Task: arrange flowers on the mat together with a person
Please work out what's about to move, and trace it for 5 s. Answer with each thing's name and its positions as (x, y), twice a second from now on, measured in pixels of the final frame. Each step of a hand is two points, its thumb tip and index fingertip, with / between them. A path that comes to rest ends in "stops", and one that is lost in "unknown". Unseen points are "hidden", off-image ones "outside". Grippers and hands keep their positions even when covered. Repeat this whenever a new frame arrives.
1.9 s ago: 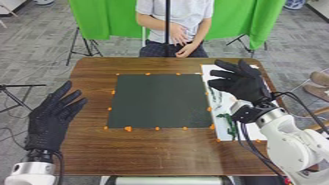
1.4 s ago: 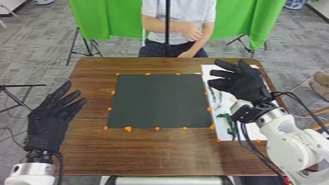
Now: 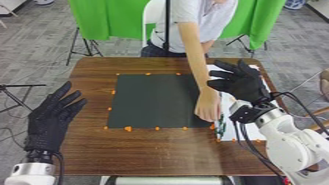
leafy green sprig: (221, 126) (139, 116) (135, 115) (131, 113) stops
right robot hand: (207, 83)/(209, 73) (207, 83)/(209, 73) (207, 83)/(209, 73) (207, 83)/(209, 73) (208, 82)/(210, 72) (231, 85)/(232, 72) (254, 99)/(250, 86) (266, 115)/(261, 104) (275, 131)/(271, 122) stops
human hand on the left: (218, 114)/(215, 120) (142, 108)/(138, 108) (136, 108)/(132, 110) (131, 108)/(127, 112) (175, 84)/(169, 94) (176, 59)/(175, 65) (174, 54)/(174, 59) stops
human hand on the right: outside (187, 59)/(187, 62) (187, 59)/(187, 62) (187, 59)/(187, 62) outside (180, 58)/(177, 61) (174, 56)/(173, 60) (172, 56)/(171, 60) stops

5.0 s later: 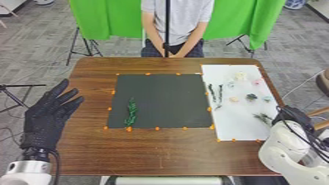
branched olive-green sprig: (268, 120) (260, 112) (217, 92) (167, 88) (154, 101) (152, 109) (152, 111) stops
left robot hand: (83, 98)/(78, 91) (82, 99)/(76, 91) (81, 97)/(75, 89) (85, 96)/(79, 88) (89, 92)/(84, 83) (93, 90)/(88, 82) (94, 91)/(88, 83) (93, 93)/(87, 85) (90, 95)/(84, 87) (86, 97)/(81, 88) (86, 95)/(81, 86)
right robot hand: (276, 128)/(272, 123) (268, 121)/(263, 116) (228, 99)/(221, 92) (179, 92)/(173, 86) (164, 103)/(159, 98) (162, 110)/(156, 105) (160, 111)/(153, 103) (158, 110)/(149, 100) (162, 115)/(153, 107) (168, 123)/(160, 117) (159, 125)/(149, 119)

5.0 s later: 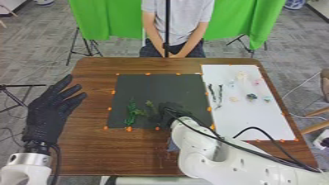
dark forked sprig: (216, 96) (216, 96) hidden (216, 96) (216, 96) (216, 96) (213, 98) (198, 105) (182, 113) stops
left robot hand: (86, 95)/(81, 86) (84, 99)/(79, 91) (72, 97)/(66, 89) (69, 99)/(61, 89) (65, 103)/(57, 93) (63, 104)/(55, 95) (66, 104)/(58, 95) stops
right robot hand: (159, 125)/(149, 119) (161, 125)/(149, 120) (204, 98)/(196, 78) (222, 92)/(222, 74) (213, 93)/(215, 83) (213, 92)/(216, 82) (215, 93)/(217, 82) (216, 93)/(217, 82) (216, 93)/(217, 83) (217, 94)/(218, 84) (224, 95)/(224, 84)
human hand on the left: (173, 54)/(174, 59) (173, 54)/(174, 59) (173, 54)/(174, 59) (176, 52)/(176, 57) (190, 51)/(188, 56) (211, 78)/(208, 82) (212, 92)/(208, 96) (198, 99)/(191, 102) (184, 106)/(174, 109) (206, 42)/(204, 48) (172, 52)/(171, 58)

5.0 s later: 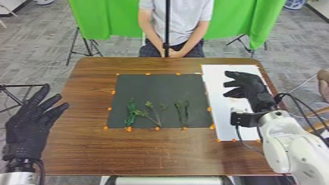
left robot hand: (68, 105)/(61, 96) (69, 104)/(62, 95) (71, 103)/(64, 94) (72, 102)/(65, 93) (70, 100)/(63, 91) (67, 98)/(60, 89) (65, 94)/(57, 85) (64, 84)/(56, 74) (63, 75)/(55, 64) (64, 73)/(55, 62) (66, 73)/(57, 63)
right robot hand: (224, 95)/(224, 84) (226, 98)/(228, 88) (228, 102)/(233, 92) (230, 105)/(237, 96) (225, 101)/(232, 93) (220, 96)/(227, 90) (206, 93)/(211, 87) (156, 94)/(155, 85) (116, 96)/(111, 86) (118, 104)/(112, 94) (118, 106)/(113, 96)

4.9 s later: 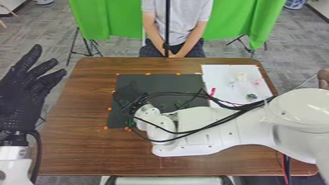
dark blue flower: (251, 97) (251, 97) (251, 97) (251, 97) hidden hidden hidden hidden (170, 91) (139, 92) (135, 94)
left robot hand: (65, 72)/(57, 62) (66, 76)/(58, 66) (65, 81)/(57, 70) (62, 89)/(54, 79) (61, 94)/(52, 85) (61, 96)/(53, 87) (62, 98)/(54, 89) (64, 100)/(55, 91) (65, 100)/(57, 91) stops
right robot hand: (119, 105)/(113, 96) (117, 107)/(112, 96) (106, 102)/(109, 89) (122, 87)/(116, 72) (154, 79)/(143, 65) (183, 80)/(177, 68) (212, 81)/(212, 71) (210, 82)/(210, 72) (209, 83)/(209, 73) stops
human hand on the left: (173, 53)/(173, 59) (173, 53)/(173, 59) (173, 53)/(173, 59) (174, 53)/(174, 58) (192, 59)/(192, 65) (219, 70)/(221, 78) (247, 81)/(250, 91) (239, 79)/(236, 88) (184, 84)/(168, 88) (158, 88)/(138, 89) (155, 92)/(134, 91)
human hand on the right: (170, 56)/(170, 60) (170, 56)/(170, 60) (170, 56)/(170, 60) (171, 56)/(171, 60) (173, 57)/(172, 60) (175, 57)/(174, 60) (177, 57)/(176, 61) (177, 57)/(176, 61) outside (176, 57)/(175, 60) (176, 57)/(175, 60)

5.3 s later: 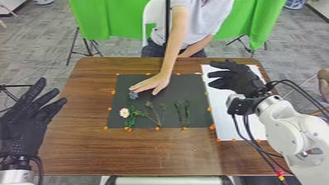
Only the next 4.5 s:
right robot hand: (208, 85)/(208, 75) (208, 85)/(208, 75) (213, 83)/(212, 73) (235, 87)/(231, 74) (258, 90)/(250, 75) (258, 95)/(254, 84) (258, 100)/(259, 92) (258, 102)/(261, 96) (257, 101)/(260, 95) (257, 100)/(260, 92)
human hand on the left: (154, 94)/(132, 92) (178, 77)/(153, 83) (196, 36)/(195, 44) (184, 45)/(184, 51) (172, 53)/(173, 59) stops
human hand on the right: (176, 57)/(175, 60) outside (169, 55)/(171, 59) stops

